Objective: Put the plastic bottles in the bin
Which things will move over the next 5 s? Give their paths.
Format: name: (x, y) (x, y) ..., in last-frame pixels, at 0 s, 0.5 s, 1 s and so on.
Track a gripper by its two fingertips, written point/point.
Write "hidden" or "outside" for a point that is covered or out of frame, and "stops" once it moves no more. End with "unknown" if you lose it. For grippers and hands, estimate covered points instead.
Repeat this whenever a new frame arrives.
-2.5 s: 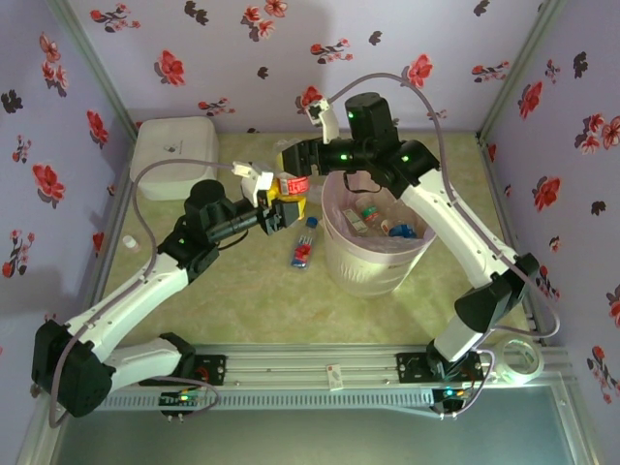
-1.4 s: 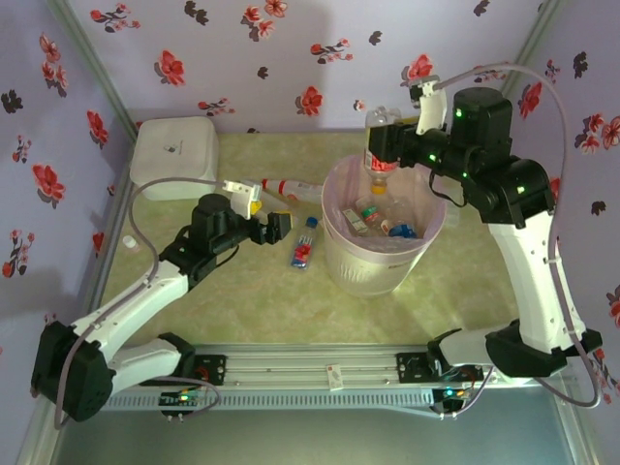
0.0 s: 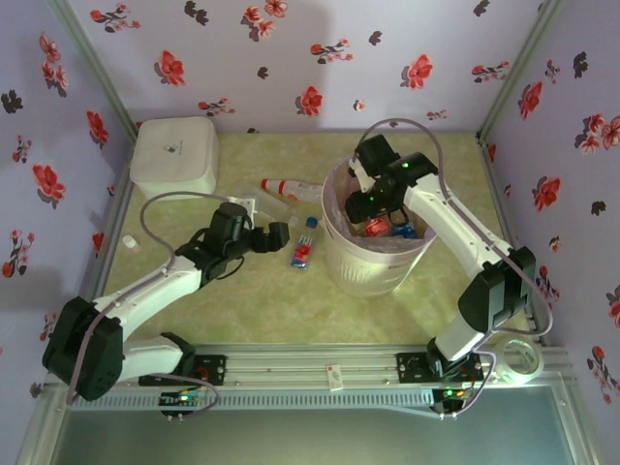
blue-capped bottle with flower label: (304, 244) (304, 244) (304, 244) (304, 244) (304, 244) (293, 216) (283, 188) (276, 170) (277, 167) (294, 149) (360, 130)
robot's left gripper: (256, 229)/(285, 228) (267, 247)/(296, 249) (277, 255)/(306, 258) (288, 257)/(317, 263) (290, 258)/(308, 262) (280, 236)/(297, 239) (263, 201)/(280, 204) (267, 192)/(284, 196) (271, 190)/(287, 194) (262, 186)/(296, 195) (238, 213)/(270, 203)
robot's right gripper: (356, 215)/(374, 208) (353, 214)/(382, 205) (382, 194)/(420, 183) (394, 194)/(434, 185) (394, 193)/(435, 184) (359, 171)/(395, 162) (297, 155)/(327, 147) (268, 154)/(294, 150) (269, 157)/(284, 155) (281, 143)/(296, 140) (360, 110)/(379, 109)

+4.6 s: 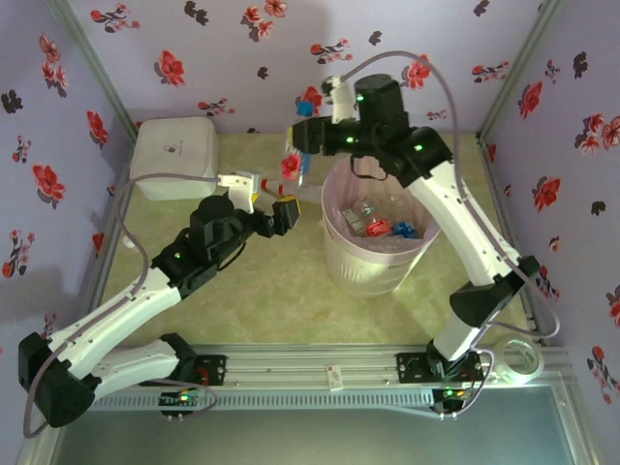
blue-capped bottle with flower label: (298, 144) (376, 127) (377, 183) (359, 214) (355, 220) stops
clear square bottle with white cap: (266, 203) (266, 203) (266, 203) (266, 203) (266, 203) (266, 203) (266, 203) (264, 204) (261, 204) (257, 203) (261, 174)
robot's left gripper: (260, 189)/(294, 197) (237, 216)/(268, 206) (241, 219)/(270, 204) (245, 215)/(272, 198) (248, 218)/(275, 201) (254, 214)/(279, 197) (259, 219)/(284, 203) (264, 215)/(282, 202) (261, 223)/(281, 210) (260, 221)/(276, 210) (257, 194)/(276, 188)
robot's right gripper: (292, 133)/(308, 131) (371, 115)/(390, 114) (366, 174)/(386, 170) (348, 212)/(365, 208) (345, 213)/(365, 210) (363, 188)/(395, 182) (375, 184)/(407, 178) (376, 184)/(408, 178) (376, 182)/(407, 177) (378, 182)/(408, 177) (355, 161)/(384, 158)

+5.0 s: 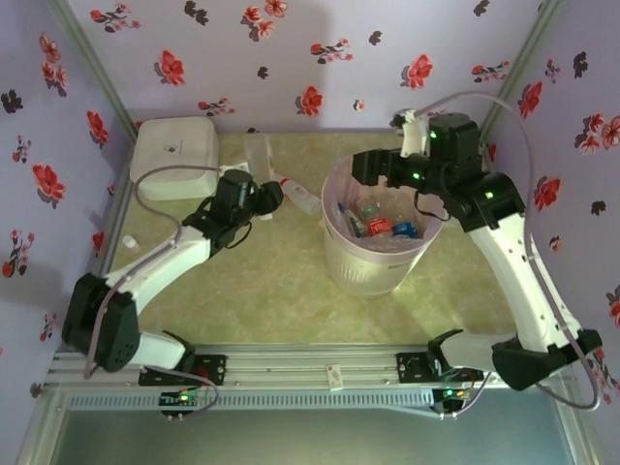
clear square bottle with white cap: (261, 174) (282, 162) (297, 169) (299, 165) (324, 174) (355, 186) (385, 198) (388, 206) (385, 212) (394, 211) (403, 209)
robot's left gripper: (257, 194)/(276, 188) (277, 180)/(295, 186) (291, 185)/(308, 194) (286, 180)/(314, 196) (253, 183)/(280, 185) (255, 192)/(277, 179) (267, 203)/(285, 186) (279, 198)/(295, 181) (287, 203)/(303, 186) (302, 206)/(317, 190) (307, 204)/(316, 192)
robot's right gripper: (353, 161)/(382, 157) (295, 143)/(324, 139) (288, 137)/(306, 137) (290, 134)/(305, 134) (342, 92)/(358, 91) (381, 131)/(402, 127) (371, 168)/(391, 163) (363, 195)/(382, 190) (353, 193)/(380, 186) (374, 184)/(404, 175) (379, 183)/(409, 175)

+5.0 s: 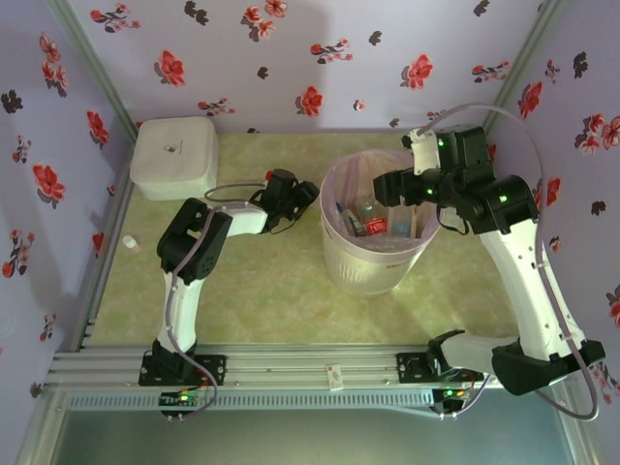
translucent bottle with red cap: (295, 194) (293, 184) (280, 155) (281, 154) (286, 161) (306, 154) (348, 124) (374, 157) (371, 194) (367, 211) (366, 219)
robot's left gripper: (307, 204)/(316, 192) (302, 202)/(311, 193) (283, 172)/(294, 169) (271, 182)/(283, 186) (282, 190)/(294, 197) (276, 189)/(303, 205) (278, 196)/(304, 211) (299, 195)/(321, 205) (310, 192)/(332, 200) stops
robot's right gripper: (379, 183)/(409, 175) (380, 183)/(411, 175) (358, 166)/(387, 159) (295, 147)/(323, 140) (272, 147)/(290, 143) (275, 143)/(288, 141) (336, 97)/(349, 94) (376, 134)/(391, 132) (355, 176)/(369, 173) (350, 205)/(366, 201) (344, 190)/(371, 183)

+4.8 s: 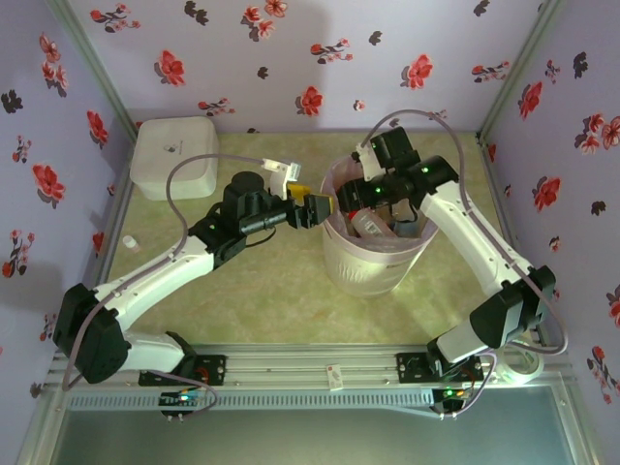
blue-capped bottle with flower label: (350, 225) (350, 225) (350, 225) (331, 226) hidden hidden hidden hidden hidden hidden hidden
clear square bottle with white cap: (407, 217) (410, 217) (410, 217) (390, 216) (329, 210) (286, 198) stops
translucent bottle with red cap: (367, 220) (364, 218) (364, 218) (345, 218) (290, 223) (251, 220) stops
white bin with pink liner: (378, 223) (378, 223) (378, 223) (358, 222) (299, 220) (256, 215) stops
robot's left gripper: (311, 191)/(333, 199) (311, 190)/(333, 199) (310, 190)/(332, 198) (305, 192)/(327, 200) (244, 194)/(272, 197) (189, 202)/(219, 198) (192, 197)/(222, 193) stops
robot's right gripper: (343, 201)/(366, 195) (387, 162)/(420, 158) (422, 183)/(454, 189) (392, 188)/(416, 197) (322, 184)/(344, 189) (264, 169)/(286, 172) (303, 154)/(333, 157) (364, 167)/(394, 183) (345, 183)/(371, 202) (329, 183)/(352, 200) (329, 192)/(345, 204)

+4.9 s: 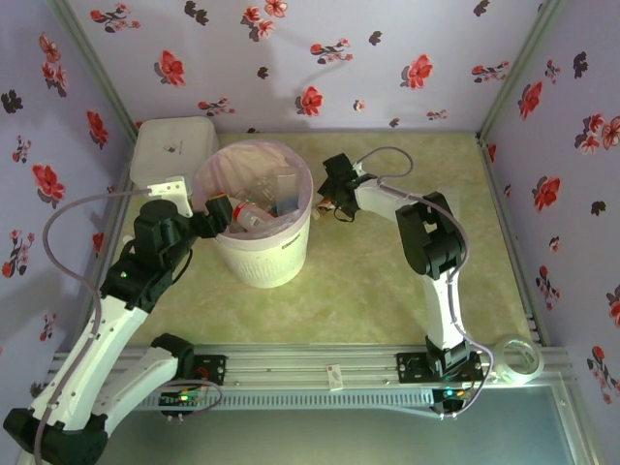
clear square bottle with white cap: (288, 194) (288, 194) (292, 193) (307, 191) (325, 194) (332, 196) stops
translucent bottle with red cap: (251, 216) (251, 216) (255, 215) (266, 209) (283, 207) (289, 208) stops
brown coffee bottle: (340, 201) (340, 200) (355, 180) (382, 136) (351, 121) (309, 153) (293, 183) (292, 184) (302, 187) stops
white bin with pink liner: (256, 212) (256, 212) (260, 211) (274, 208) (292, 208) (300, 209) stops
robot's left gripper: (195, 201)/(224, 197) (195, 201)/(224, 197) (200, 199)/(228, 195) (217, 193)/(243, 190) (239, 189)/(263, 188) (244, 188)/(268, 187) (245, 188)/(268, 186) (247, 187)/(270, 186) (247, 187)/(270, 186) (243, 181)/(270, 181) (177, 172)/(220, 172)
robot's right gripper: (329, 191)/(346, 205) (330, 192)/(343, 202) (344, 175)/(358, 183) (381, 130)/(399, 135) (347, 111)/(365, 112) (286, 162)/(303, 158) (285, 188)/(301, 183) (279, 193)/(302, 185) (277, 173)/(305, 164) (334, 147)/(366, 141) (387, 182)/(425, 182)

